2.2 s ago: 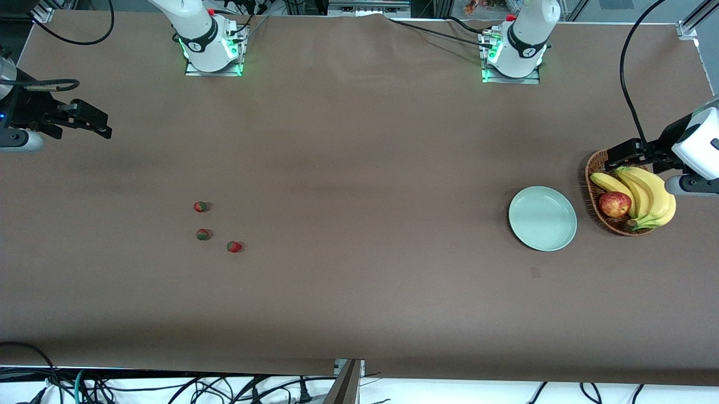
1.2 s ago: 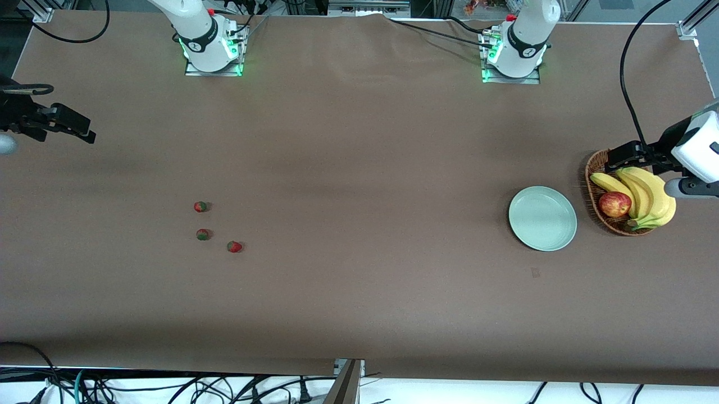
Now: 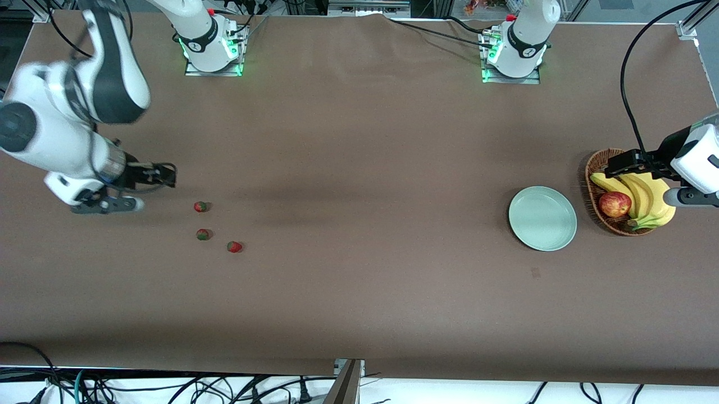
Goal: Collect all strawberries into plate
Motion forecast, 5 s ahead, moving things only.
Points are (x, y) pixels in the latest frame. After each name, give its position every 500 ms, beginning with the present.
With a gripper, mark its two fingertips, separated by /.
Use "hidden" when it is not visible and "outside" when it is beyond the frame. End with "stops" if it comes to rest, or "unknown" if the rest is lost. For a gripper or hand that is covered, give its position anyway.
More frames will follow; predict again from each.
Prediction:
red strawberry: (201, 206) (201, 206) (201, 206) (201, 206) (201, 206) hidden hidden hidden (398, 163) (428, 163) (439, 171)
robot's left gripper: (607, 173)/(650, 174) (610, 174)/(654, 175) (603, 174)/(646, 176) (601, 173)/(645, 176) (589, 169)/(632, 173) (583, 162)/(626, 166) (578, 175)/(620, 178) (557, 203)/(594, 205) (526, 225)/(559, 227) (507, 229)/(538, 231) (499, 230)/(529, 231)
robot's right gripper: (135, 186)/(171, 184) (173, 204)/(203, 203) (180, 205)/(205, 205) (187, 207)/(206, 207) (194, 207)/(205, 206) (195, 200)/(207, 200) (245, 185)/(258, 186) (321, 173)/(334, 176) (397, 160)/(410, 163) (430, 163)/(441, 166) (432, 164)/(449, 169)

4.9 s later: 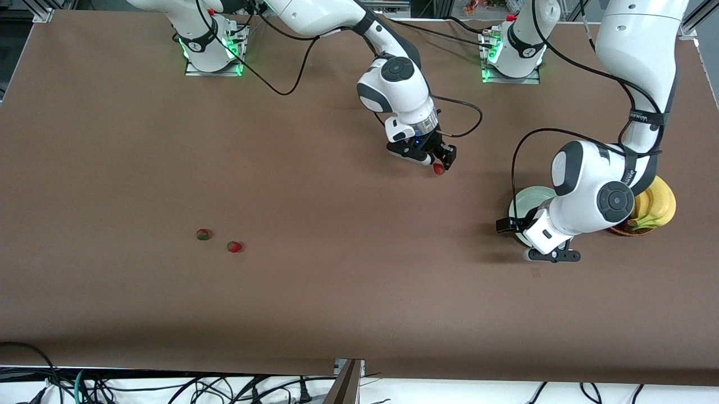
red strawberry: (438, 169) (448, 182) (456, 185) hidden hidden hidden hidden (528, 214) (539, 212) hidden hidden
robot's left gripper: (499, 230)/(529, 231) (484, 225)/(513, 225) (452, 206)/(480, 204) (447, 189)/(474, 185) (441, 184)/(464, 180) (447, 184)/(456, 182) (461, 194)/(470, 193) (523, 209)/(533, 210) (531, 207)/(542, 208) (526, 210)/(556, 213) (530, 220)/(561, 225)
robot's right gripper: (433, 163)/(448, 168) (415, 163)/(443, 172) (362, 165)/(395, 174) (295, 179)/(330, 180) (231, 194)/(265, 188) (217, 228)/(247, 219) (220, 241)/(244, 234) (223, 251)/(244, 245) (226, 251)/(239, 248) (232, 248)/(244, 245) (268, 235)/(279, 234)

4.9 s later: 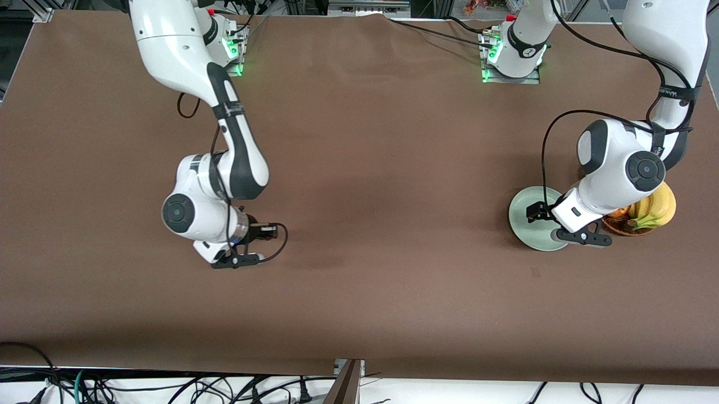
red strawberry: hidden hidden hidden (428, 199) (447, 180) hidden hidden hidden hidden hidden (547, 213)
robot's left gripper: (530, 220)/(562, 224) (513, 216)/(544, 219) (499, 211)/(529, 213) (484, 208)/(514, 209) (473, 204)/(503, 206) (447, 189)/(475, 189) (446, 181)/(473, 179) (445, 180)/(467, 177) (446, 178)/(457, 177) (462, 189)/(473, 188) (526, 208)/(538, 209)
robot's right gripper: (262, 237)/(273, 235) (329, 213)/(341, 215) (388, 207)/(399, 212) (419, 193)/(434, 200) (396, 200)/(420, 211) (334, 211)/(363, 216) (266, 223)/(296, 222) (211, 227)/(239, 221) (182, 229)/(208, 221) (187, 231)/(210, 224) (192, 234)/(211, 229)

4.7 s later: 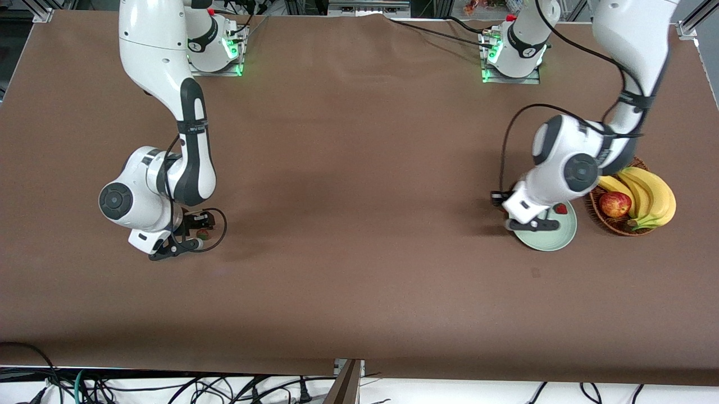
red strawberry: hidden (547, 213) (540, 219) (538, 226) (541, 234) (543, 240) stops
strawberry with green top: (203, 235) (203, 235) (205, 235) hidden hidden hidden (412, 217) hidden hidden (419, 209) hidden
robot's left gripper: (494, 202)/(505, 202) (541, 209)/(553, 211) (541, 211)/(556, 213) (533, 212)/(563, 217) (517, 212)/(546, 216) (502, 210)/(532, 213) (499, 209)/(528, 212) (484, 206)/(514, 207) (451, 199)/(481, 198) (409, 198)/(439, 198) (403, 205)/(432, 207)
robot's right gripper: (188, 233)/(209, 226) (195, 234)/(211, 229) (198, 234)/(208, 231) (221, 236)/(231, 234) (290, 219)/(300, 220) (356, 204)/(365, 207) (405, 206)/(415, 212) (412, 205)/(430, 218) (368, 210)/(392, 223) (300, 204)/(333, 212) (221, 166)/(259, 167)

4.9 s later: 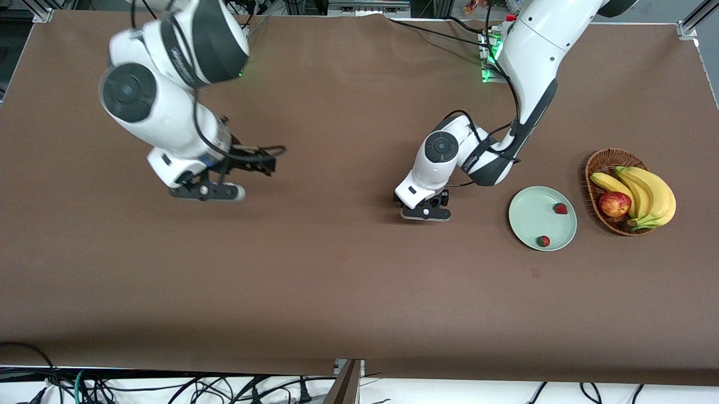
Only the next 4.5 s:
strawberry with green top: hidden hidden hidden hidden hidden (533, 211) (525, 222) (523, 226) stops
robot's left gripper: (403, 204)/(431, 206) (407, 208)/(428, 209) (412, 209)/(423, 209) (444, 221)/(456, 222) (505, 215)/(517, 218) (528, 208)/(539, 212) (538, 214)/(566, 223) (572, 181)/(611, 187) (600, 158)/(645, 162) (598, 153)/(642, 155)
robot's right gripper: (229, 171)/(267, 172) (161, 149)/(201, 145) (128, 139)/(170, 137) (113, 140)/(156, 136) (106, 143)/(151, 139) (103, 151)/(149, 148) (107, 155)/(152, 151) (106, 155)/(151, 151) (108, 155)/(153, 151) (113, 154)/(157, 153)

